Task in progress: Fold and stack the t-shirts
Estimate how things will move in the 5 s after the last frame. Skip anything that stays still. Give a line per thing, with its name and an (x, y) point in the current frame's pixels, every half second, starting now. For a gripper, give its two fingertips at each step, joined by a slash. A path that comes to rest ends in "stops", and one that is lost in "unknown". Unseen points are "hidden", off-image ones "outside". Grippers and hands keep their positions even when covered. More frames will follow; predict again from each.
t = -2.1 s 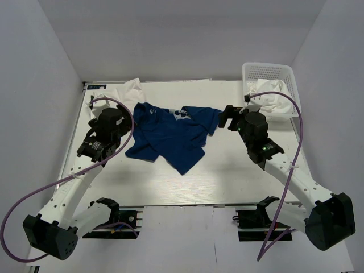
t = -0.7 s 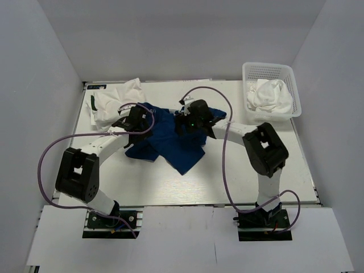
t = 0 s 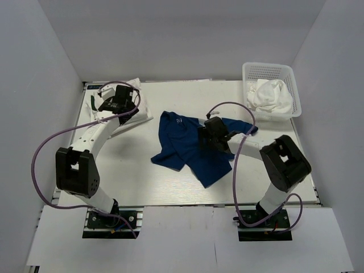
stack of folded white t-shirts: (119, 107) (119, 107) (118, 106) (115, 99) (112, 92) (112, 92) (113, 93) (111, 92) (107, 91) stops
robot's left gripper: (115, 124)/(129, 113) (103, 112)/(115, 98) (105, 112)/(121, 107) (101, 99)/(117, 99) (96, 86)/(112, 88) (92, 84)/(109, 83) (94, 100)/(110, 96) (92, 102)/(106, 95) (88, 101)/(102, 94) (97, 94)/(112, 86) (152, 143)/(168, 140)
robot's right gripper: (201, 144)/(217, 142) (196, 140)/(212, 137) (193, 137)/(208, 133) (194, 133)/(209, 130) (195, 132)/(211, 129) (193, 133)/(209, 129) (192, 133)/(207, 129) (191, 133)/(206, 129) (191, 133)/(206, 129) (191, 124)/(207, 120) (194, 159)/(208, 150)

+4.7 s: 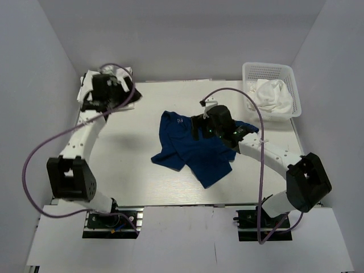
navy blue t-shirt: (200, 146) (200, 146) (200, 146) (199, 140) (198, 125) (199, 107) (196, 121) (198, 166) (193, 156) (189, 149) (192, 148)
robot's left gripper: (124, 101)/(140, 95) (156, 159)/(172, 158) (149, 159)/(166, 157) (161, 152)/(161, 152) (147, 111)/(147, 111) (112, 88)/(112, 88) (51, 87)/(51, 87) (140, 94)/(140, 94) (130, 119)/(147, 113) (150, 115)/(166, 113) (142, 130)/(157, 125)
robot's right gripper: (191, 132)/(206, 126) (194, 172)/(208, 162) (196, 184)/(208, 173) (207, 168)/(207, 168) (222, 97)/(222, 97) (282, 68)/(282, 68) (362, 54)/(362, 54) (244, 72)/(244, 72) (220, 109)/(237, 107) (202, 141)/(218, 138) (202, 138)/(218, 137)

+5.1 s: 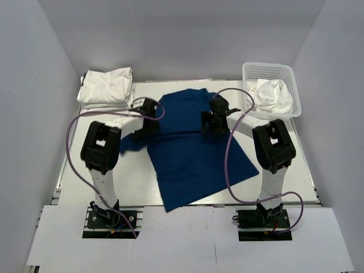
navy blue t-shirt: (193, 148) (186, 145) (183, 147) (182, 145) (179, 137) (179, 135) (179, 135) (182, 133) (181, 134) stops
robot's left gripper: (139, 139)/(154, 133) (149, 170)/(167, 166) (153, 124)/(170, 120) (146, 121)/(161, 116) (137, 114)/(152, 109) (132, 153)/(148, 143) (127, 184)/(141, 174) (154, 155)/(154, 155) (161, 141)/(161, 141) (125, 180)/(143, 170) (130, 160)/(146, 152)
robot's right gripper: (204, 133)/(220, 132) (199, 110)/(213, 108) (212, 142)/(228, 142) (215, 139)/(231, 141) (214, 125)/(229, 123) (200, 121)/(215, 117) (205, 122)/(220, 120) (207, 122)/(222, 121) (208, 123)/(223, 123) (212, 124)/(228, 123) (195, 136)/(209, 130)

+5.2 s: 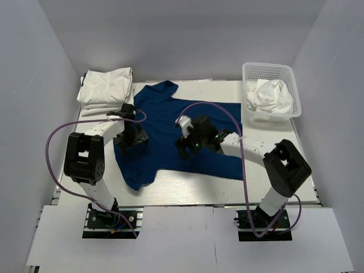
robot's left gripper: (130, 155)/(146, 146) (131, 149)/(145, 140) (134, 141)/(147, 132) (134, 139)/(148, 130) (134, 139)/(148, 130) (137, 143)/(151, 134) (135, 144)/(149, 136) (136, 164)/(151, 155) (135, 185)/(151, 175) (120, 194)/(139, 185) (135, 144)/(151, 136)
robot's right gripper: (179, 155)/(189, 143) (152, 190)/(152, 173) (142, 181)/(143, 163) (137, 177)/(138, 161) (140, 163)/(140, 163) (149, 169)/(149, 168) (165, 171)/(173, 157) (200, 135)/(216, 136) (205, 134)/(220, 137) (210, 130)/(223, 135) (206, 96)/(222, 95)

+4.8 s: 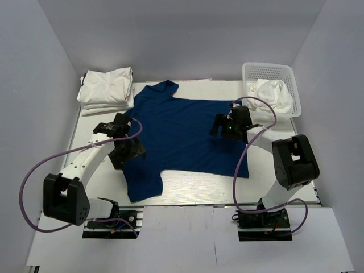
navy blue t-shirt: (181, 138) (181, 138) (181, 138) (181, 138) (183, 131) stops
robot's left gripper: (127, 169)/(144, 160) (143, 136)/(158, 128) (145, 113)/(160, 107) (148, 110)/(163, 106) (150, 106)/(165, 101) (150, 105)/(165, 100) (145, 164)/(160, 157) (142, 192)/(157, 183) (149, 188)/(149, 188) (151, 180)/(151, 180) (151, 183)/(151, 183)
robot's right gripper: (210, 133)/(224, 135) (214, 62)/(232, 60) (217, 103)/(233, 105) (216, 118)/(231, 121) (213, 105)/(228, 106) (213, 108)/(228, 107) (215, 108)/(232, 108) (217, 110)/(233, 111) (227, 130)/(243, 136) (241, 154)/(257, 162) (250, 156)/(251, 157)

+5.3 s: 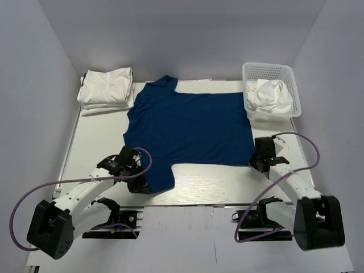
navy blue t-shirt: (184, 131) (187, 130) (189, 123) (188, 117) (188, 116) (188, 115) (187, 115) (186, 116) (185, 128) (183, 154) (179, 159)
robot's left gripper: (151, 192)/(151, 192) (162, 170)/(162, 170) (167, 127)/(167, 127) (158, 105)/(158, 105) (149, 97)/(163, 93) (145, 115)/(160, 110) (144, 121)/(158, 115) (142, 121)/(156, 115) (140, 133)/(154, 126) (130, 170)/(144, 158) (130, 136)/(145, 127)
robot's right gripper: (254, 162)/(254, 162) (252, 157)/(252, 157) (248, 134)/(248, 134) (250, 119)/(250, 119) (248, 116)/(254, 119) (229, 117)/(245, 122) (220, 125)/(236, 128) (218, 116)/(233, 120) (223, 132)/(239, 137) (222, 154)/(239, 157) (219, 130)/(235, 133)

